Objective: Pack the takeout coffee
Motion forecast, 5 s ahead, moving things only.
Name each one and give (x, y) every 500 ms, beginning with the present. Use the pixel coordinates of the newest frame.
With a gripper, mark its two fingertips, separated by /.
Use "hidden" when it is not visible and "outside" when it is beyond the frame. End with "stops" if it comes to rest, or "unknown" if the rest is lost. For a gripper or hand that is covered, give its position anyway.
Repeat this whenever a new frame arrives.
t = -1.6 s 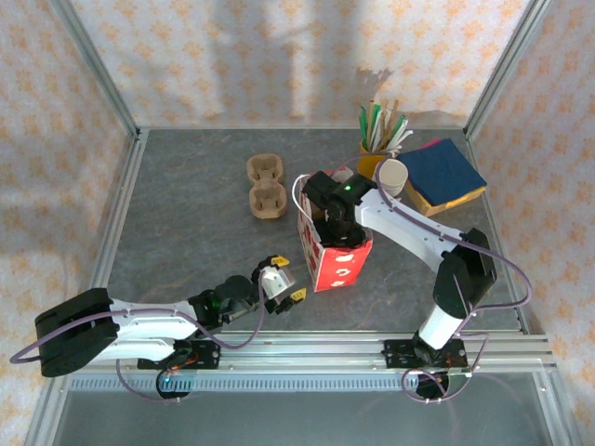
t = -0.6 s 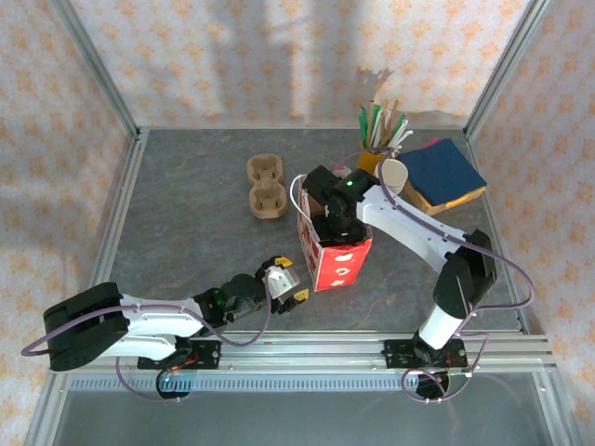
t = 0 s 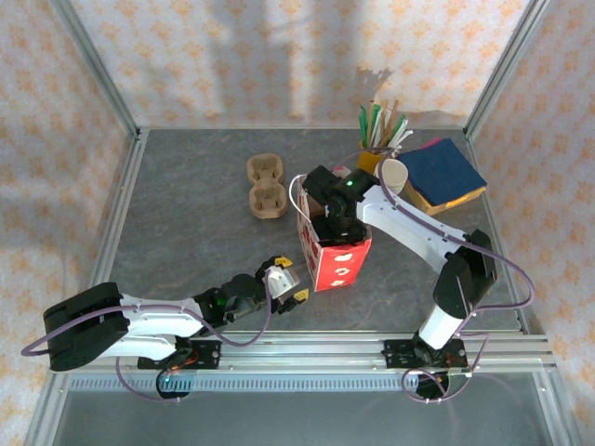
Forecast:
robot's left gripper: (291, 263)/(306, 288) (291, 263)/(306, 288) (291, 263)/(306, 288) (291, 263)/(306, 288) (291, 263)/(306, 288) (291, 263)/(306, 288) (291, 263)/(306, 288) (286, 266)/(302, 291) (272, 250)/(293, 272) (286, 215)/(304, 227) (292, 224)/(311, 230)

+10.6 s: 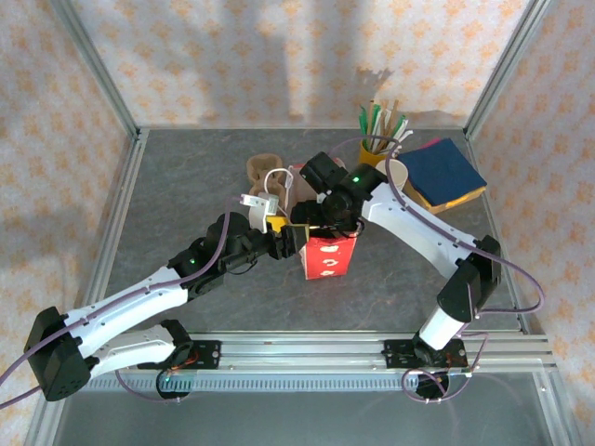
red paper bag: (323, 220) (322, 222) (318, 224) (314, 226) (311, 225) (307, 225) stops
coffee cup with black lid: hidden (317, 240) (312, 242) (309, 243) (306, 243) (302, 243) stops
robot's left gripper: (288, 220)/(307, 227) (288, 220)/(307, 227) (288, 217)/(306, 224) (285, 218)/(304, 225) (278, 220)/(297, 226) (270, 220)/(289, 226) (261, 210)/(283, 216) (236, 180)/(261, 182) (238, 180)/(263, 180) stops
robot's right gripper: (300, 227)/(333, 226) (299, 224)/(331, 224) (297, 219)/(328, 221) (297, 212)/(328, 215) (293, 208)/(323, 212) (284, 193)/(313, 198) (338, 131)/(366, 143) (389, 118)/(409, 127) (397, 123)/(412, 129) (396, 105)/(410, 109) (397, 108)/(406, 111)

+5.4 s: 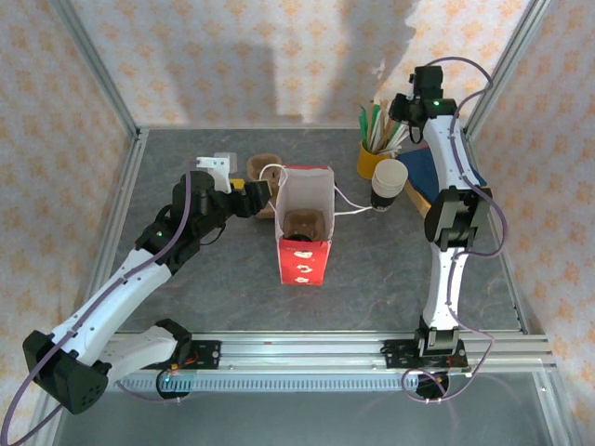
green wrapped straw: (390, 140) (389, 140) (388, 140) (388, 140) (385, 137) (383, 134) (386, 117) (384, 106) (343, 152) (305, 194) (303, 211)
robot's left gripper: (242, 181)/(266, 182) (243, 182)/(266, 183) (245, 184)/(267, 185) (244, 184)/(267, 186) (244, 185)/(267, 187) (242, 184)/(265, 186) (241, 184)/(264, 186) (240, 186)/(262, 187) (238, 187)/(260, 188) (237, 190)/(259, 192) (237, 192)/(259, 194)
robot's right gripper: (395, 110)/(402, 113) (396, 110)/(406, 113) (398, 112)/(407, 114) (395, 116)/(400, 118) (397, 118)/(397, 118) (398, 102)/(400, 103) (390, 104)/(390, 104) (428, 62)/(428, 62) (381, 127)/(381, 127) (317, 167)/(317, 167) (300, 165)/(311, 164)

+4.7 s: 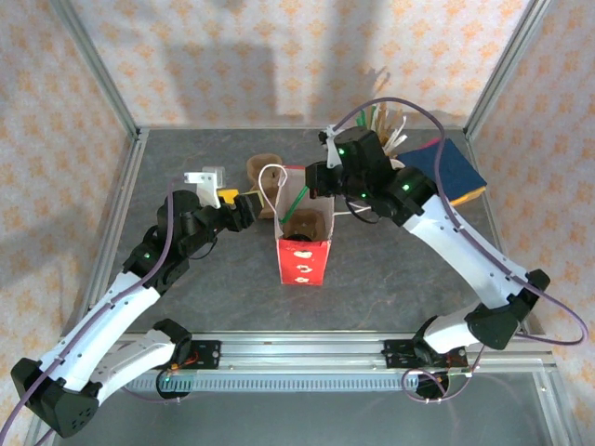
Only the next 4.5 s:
green wrapped straw: (297, 202) (307, 217) (298, 210) stops
dark blue napkin: (441, 172) (441, 172) (441, 172) (441, 172) (440, 172) (439, 172) (440, 169) (442, 165) (443, 164) (445, 160)
robot's left gripper: (237, 191)/(259, 193) (235, 193)/(257, 195) (235, 194)/(257, 195) (234, 194)/(256, 195) (231, 195)/(254, 196) (230, 196)/(253, 198) (227, 198)/(249, 199) stops
robot's right gripper: (308, 174)/(308, 174) (317, 147)/(335, 147) (441, 146)/(462, 160) (437, 163)/(461, 178) (432, 163)/(453, 177) (435, 171)/(445, 178) (440, 162)/(446, 167) (442, 152)/(449, 158) (446, 157)/(448, 159) (448, 152)/(448, 152)

